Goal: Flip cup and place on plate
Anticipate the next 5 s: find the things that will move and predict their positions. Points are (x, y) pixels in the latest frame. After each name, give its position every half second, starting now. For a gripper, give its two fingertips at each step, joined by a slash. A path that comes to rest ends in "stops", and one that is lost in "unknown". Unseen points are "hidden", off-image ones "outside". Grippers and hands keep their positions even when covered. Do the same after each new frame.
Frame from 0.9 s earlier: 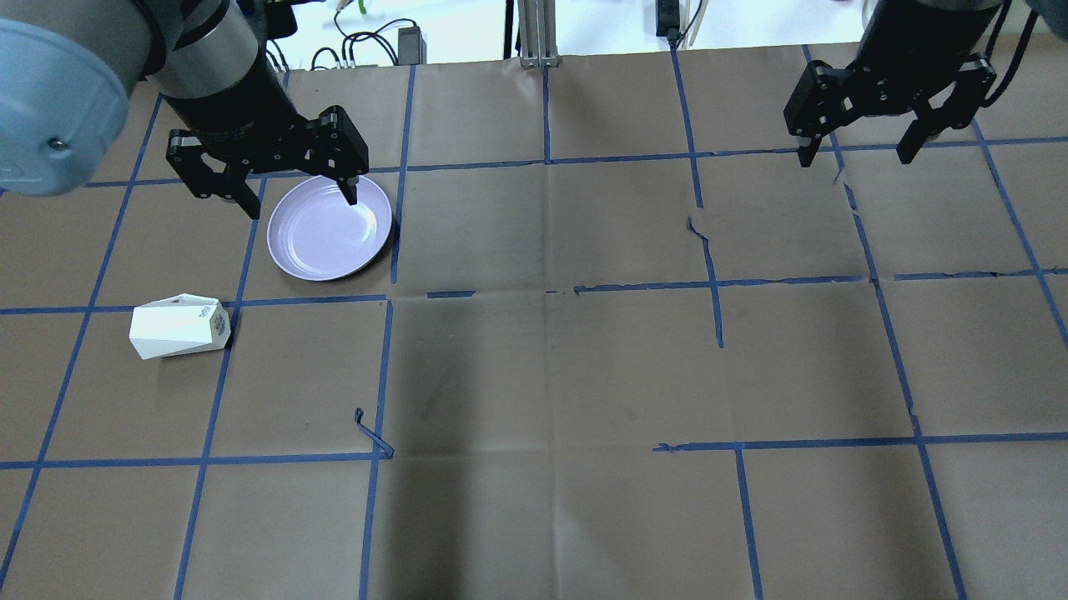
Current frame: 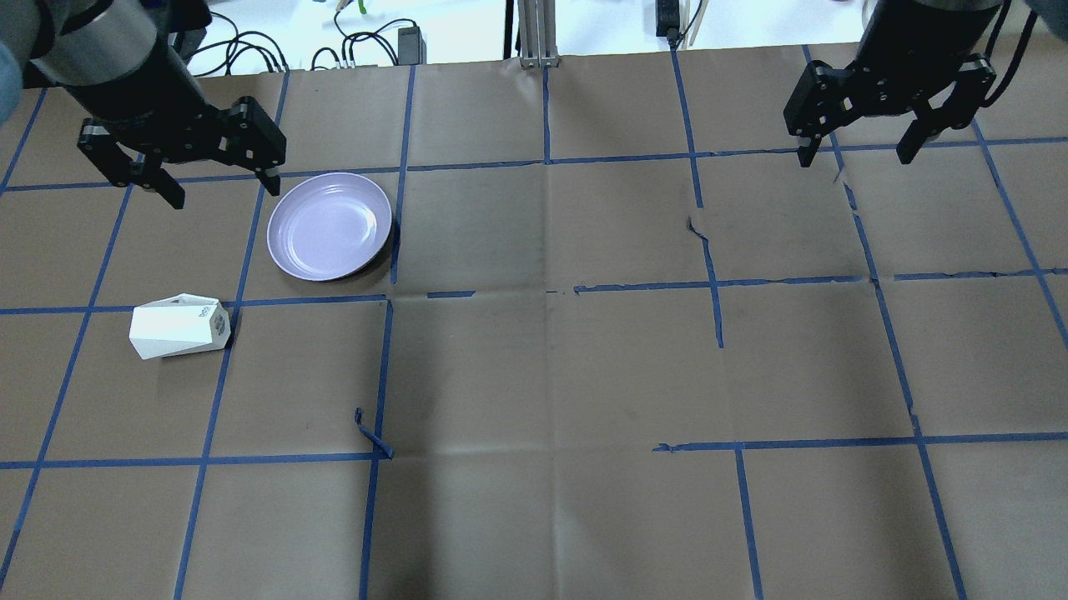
white faceted cup: (179, 327) (179, 327) (179, 327) (179, 327) (179, 327) (179, 327) (179, 327) (161, 315) (85, 276) (76, 233) (163, 191)
robot's left gripper: (189, 201)/(277, 189) outside/(73, 205) outside/(2, 240) (27, 282)/(53, 261) (124, 320)/(115, 302) (161, 331)/(139, 312) (167, 320)/(150, 305) (157, 308)/(156, 307) (71, 248)/(70, 246) (55, 210)/(56, 208) (188, 162)/(190, 161)

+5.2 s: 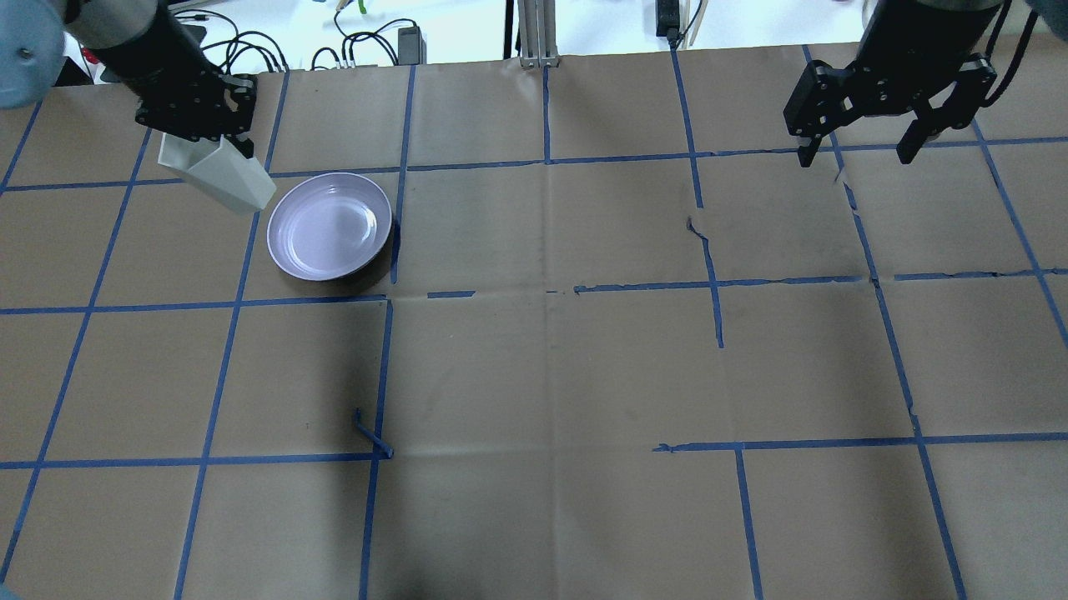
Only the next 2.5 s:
white faceted cup: (215, 172) (279, 188) (300, 214) (309, 226) stops
robot's left gripper: (244, 152)/(247, 152) (311, 173)/(314, 173) (326, 205)/(329, 205) (325, 216)/(340, 214) (294, 201)/(348, 196) (290, 203)/(362, 196)

